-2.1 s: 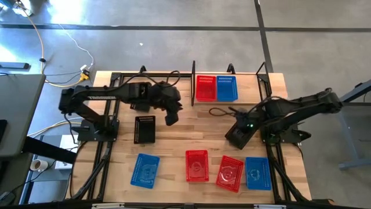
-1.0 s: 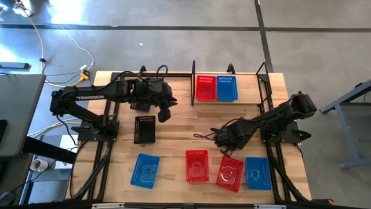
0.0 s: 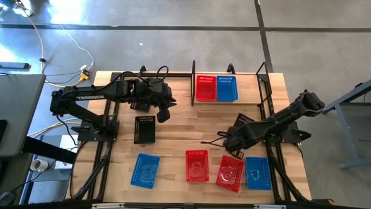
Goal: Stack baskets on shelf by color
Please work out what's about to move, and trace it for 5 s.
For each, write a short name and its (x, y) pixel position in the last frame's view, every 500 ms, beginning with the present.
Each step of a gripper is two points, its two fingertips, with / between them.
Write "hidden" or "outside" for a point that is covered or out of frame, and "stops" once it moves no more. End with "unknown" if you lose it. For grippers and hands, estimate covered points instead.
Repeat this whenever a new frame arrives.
black plastic basket: (242, 128) (247, 117) (250, 109) (252, 105) (252, 96) (251, 92) (250, 89) stops
robot's right gripper: (240, 142)/(241, 142) (250, 130)/(250, 130) (253, 122)/(253, 122) (254, 118)/(254, 118) (252, 109)/(252, 109) (254, 105)/(254, 105) (252, 102)/(252, 102) (251, 101)/(251, 101) (251, 101)/(251, 101) (251, 102)/(251, 100) (252, 100)/(252, 97)

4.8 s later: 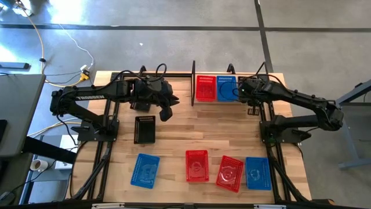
robot's left gripper: (178, 100)/(179, 102) (178, 100)/(179, 102) (173, 100)/(174, 103) (161, 105)/(162, 107) (153, 109)/(154, 110) (147, 117)/(148, 119) (142, 135)/(143, 138) (133, 134)/(135, 138) (129, 131)/(132, 134) (131, 132)/(135, 134) (133, 132)/(137, 133)
robot's right gripper: (250, 100)/(251, 97) (253, 104)/(254, 101) (248, 111)/(250, 109) (243, 124)/(245, 122) (236, 126)/(238, 124) (234, 126)/(236, 124) (233, 123)/(235, 121) (232, 124)/(234, 122) stops

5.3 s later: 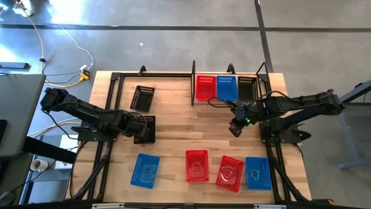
black plastic basket: (145, 129) (154, 132) (165, 122) (169, 117) (173, 113) (174, 112) (174, 115) (175, 113) (176, 111) stops
robot's left gripper: (135, 134)/(138, 135) (145, 134)/(145, 134) (157, 123)/(157, 123) (160, 111)/(161, 111) (165, 114)/(165, 114) (165, 114)/(165, 114) (165, 116)/(165, 116) (165, 114)/(165, 114) (166, 114)/(166, 114) (168, 114)/(168, 114) (169, 113)/(169, 113)
robot's right gripper: (230, 124)/(231, 121) (227, 126)/(228, 123) (216, 126)/(216, 123) (208, 119)/(207, 116) (199, 119)/(199, 116) (192, 124)/(191, 121) (185, 133)/(184, 128) (178, 133)/(177, 127) (176, 135)/(176, 130) (177, 131)/(177, 126) (179, 128)/(179, 126)

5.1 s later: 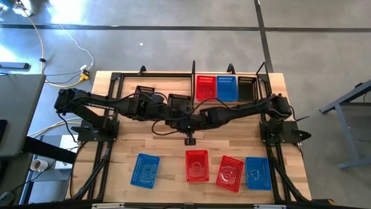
black plastic basket: (179, 110) (180, 111) (184, 114) (191, 115) (206, 109) (223, 101) (237, 94) (250, 88) stops
robot's left gripper: (169, 113)/(169, 113) (169, 113)/(172, 114) (168, 112)/(173, 113) (166, 106)/(171, 108) (165, 103)/(169, 106) (165, 103)/(169, 107) (165, 99)/(168, 102) (168, 95)/(172, 97) (167, 91)/(171, 94) (168, 90)/(171, 92) (169, 88)/(173, 90)
robot's right gripper: (180, 127)/(180, 126) (182, 125)/(182, 125) (188, 125)/(188, 125) (192, 125)/(192, 125) (206, 122)/(206, 122) (223, 115)/(223, 115) (238, 109)/(238, 109) (251, 100)/(251, 100) stops

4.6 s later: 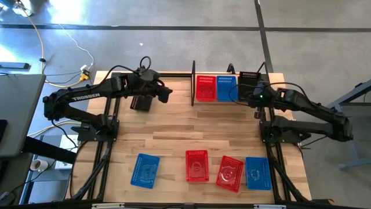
robot's left gripper: (168, 89)/(172, 91) (169, 88)/(173, 90) (169, 88)/(173, 90) (169, 86)/(173, 88) (170, 84)/(173, 85) (169, 83)/(173, 84) (169, 83)/(173, 84) (169, 83)/(173, 85) (164, 94)/(168, 96) (164, 109)/(166, 113) (160, 122)/(162, 126)
robot's right gripper: (252, 98)/(252, 98) (251, 97)/(251, 97) (250, 96)/(250, 96) (250, 97)/(250, 94) (247, 100)/(248, 98) (240, 105)/(240, 102) (242, 103)/(242, 101) (245, 103)/(246, 101) (239, 107)/(240, 106) (234, 128)/(235, 127) (224, 136)/(225, 135)

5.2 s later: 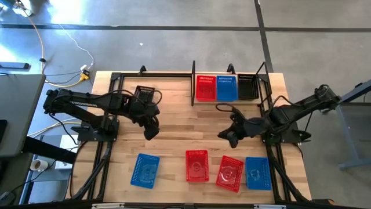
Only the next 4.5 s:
red plastic basket: (197, 165) (197, 165) (197, 165) (197, 165) (197, 165) (197, 165) (197, 166) (198, 163) (203, 139) (209, 116)
robot's left gripper: (156, 125)/(158, 130) (152, 130)/(154, 135) (152, 130)/(154, 135) (152, 130)/(154, 134) (151, 130)/(155, 134) (152, 130)/(155, 134) (152, 128)/(155, 132) (152, 127)/(156, 130) (153, 121)/(157, 124) (154, 114)/(158, 117)
robot's right gripper: (218, 136)/(219, 134) (201, 144)/(202, 142) (193, 160)/(193, 157) (200, 171)/(200, 167) (201, 182)/(200, 176) (200, 186)/(199, 180) (201, 186)/(200, 180) (202, 183)/(202, 183) (205, 165)/(205, 165) (211, 135)/(211, 135)

